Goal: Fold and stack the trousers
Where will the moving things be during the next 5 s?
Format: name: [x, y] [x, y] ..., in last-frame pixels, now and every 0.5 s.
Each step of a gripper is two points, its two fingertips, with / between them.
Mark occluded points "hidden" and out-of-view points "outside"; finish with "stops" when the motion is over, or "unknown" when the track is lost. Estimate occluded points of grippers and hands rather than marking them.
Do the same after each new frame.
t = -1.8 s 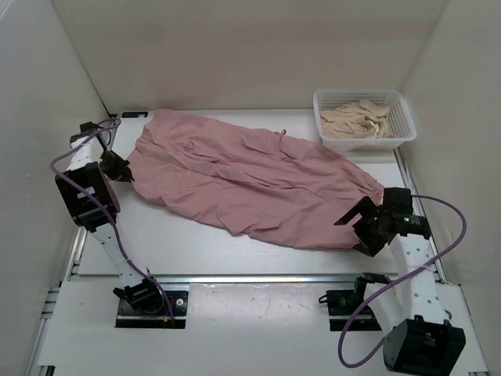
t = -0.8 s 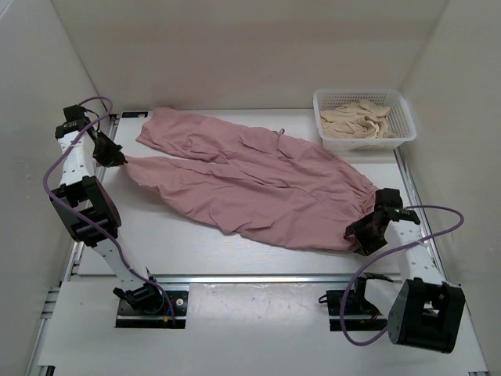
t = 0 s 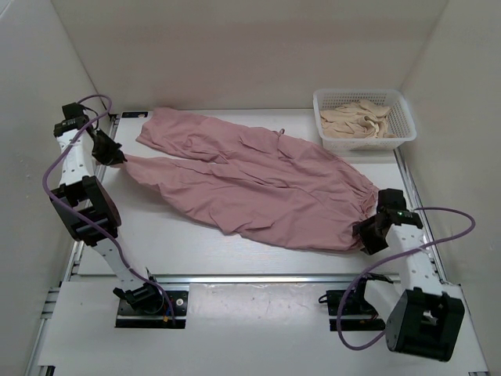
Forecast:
pink trousers: [255, 183] [249, 171] [249, 169] [252, 185] [264, 188] [275, 190] [278, 189] [278, 189] [277, 189] [276, 191] [260, 179]
robot's left gripper: [125, 160]/[125, 160] [123, 146]/[123, 146] [108, 146]/[108, 146] [107, 143]/[107, 143] [143, 123]/[143, 123] [168, 111]/[168, 110] [163, 113]/[176, 99] [166, 147]/[181, 135] [186, 144]/[191, 141] [179, 147]/[179, 146] [157, 132]/[157, 132]
robot's right gripper: [356, 236]/[363, 248] [373, 213]/[373, 213] [399, 212]/[399, 212] [409, 232]/[409, 232] [402, 223]/[402, 223] [401, 215]/[401, 215] [396, 211]/[411, 230] [365, 220]/[384, 240] [350, 229]/[367, 253] [350, 230]/[361, 253] [358, 231]/[358, 231]

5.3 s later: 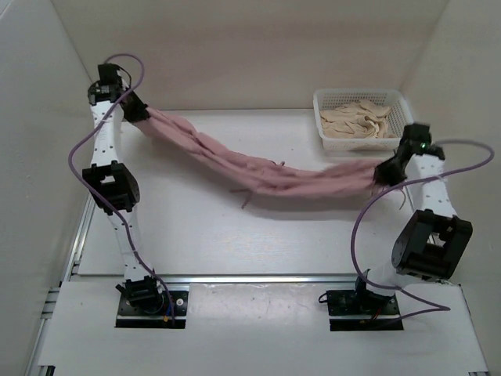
pink trousers: [256, 168] [263, 184] [263, 199] [261, 211] [261, 211] [261, 201] [261, 199] [261, 199] [253, 195] [245, 196] [254, 198]
robot's left gripper: [148, 117]/[148, 116] [125, 117]/[126, 117] [120, 178]/[132, 165] [123, 169]/[123, 169] [147, 195]/[147, 195] [148, 175]/[152, 171] [114, 195]/[129, 178] [127, 209]/[138, 189] [130, 187]/[130, 187] [120, 136]/[121, 136] [220, 178]/[247, 178]
robot's right gripper: [377, 181]/[377, 181] [386, 173]/[386, 173] [386, 208]/[397, 227] [370, 207]/[370, 207] [337, 243]/[337, 243] [351, 220]/[351, 220] [343, 182]/[357, 193] [351, 181]/[370, 195] [362, 187]/[382, 201] [364, 189]/[386, 204] [362, 198]/[384, 212]

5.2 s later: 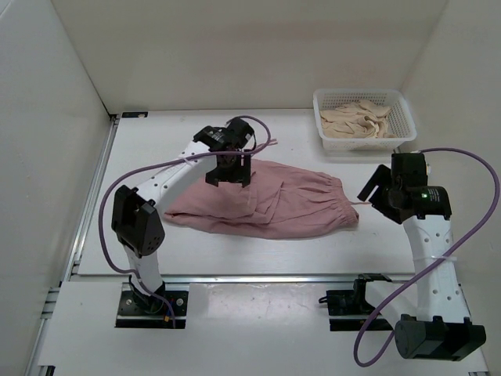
robot's left gripper: [219, 185]/[242, 185] [240, 184]/[254, 185] [248, 205]/[255, 206] [243, 194]/[259, 196] [240, 179]/[262, 177] [237, 180]/[254, 178] [244, 180]/[244, 180] [255, 161]/[255, 161] [261, 182]/[277, 184] [211, 170]/[229, 169] [164, 194]/[186, 188]
robot's right gripper: [363, 198]/[385, 212] [363, 200]/[385, 214] [362, 203]/[385, 217] [362, 203]/[384, 216] [361, 202]/[383, 216] [361, 202]/[383, 216] [360, 202]/[382, 216] [359, 202]/[381, 216] [356, 205]/[378, 218] [342, 203]/[363, 213] [340, 203]/[361, 213]

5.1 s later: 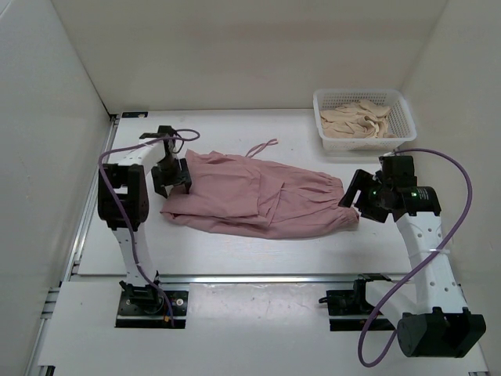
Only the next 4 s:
pink trousers: [258, 198] [227, 194] [214, 193] [237, 197] stops
robot's left gripper: [168, 198]/[187, 192] [154, 180]/[154, 180] [187, 147]/[187, 147] [260, 180]/[286, 180] [218, 177]/[224, 175] [196, 218]/[199, 217] [199, 192]/[202, 191] [203, 189]/[206, 188] [171, 153]/[196, 144]
robot's right gripper: [340, 203]/[361, 213] [341, 204]/[362, 213] [341, 204]/[361, 213] [340, 204]/[361, 214] [336, 207]/[339, 208] [277, 206]/[280, 206] [279, 197]/[282, 197] [262, 193]/[266, 193] [286, 146]/[314, 151]

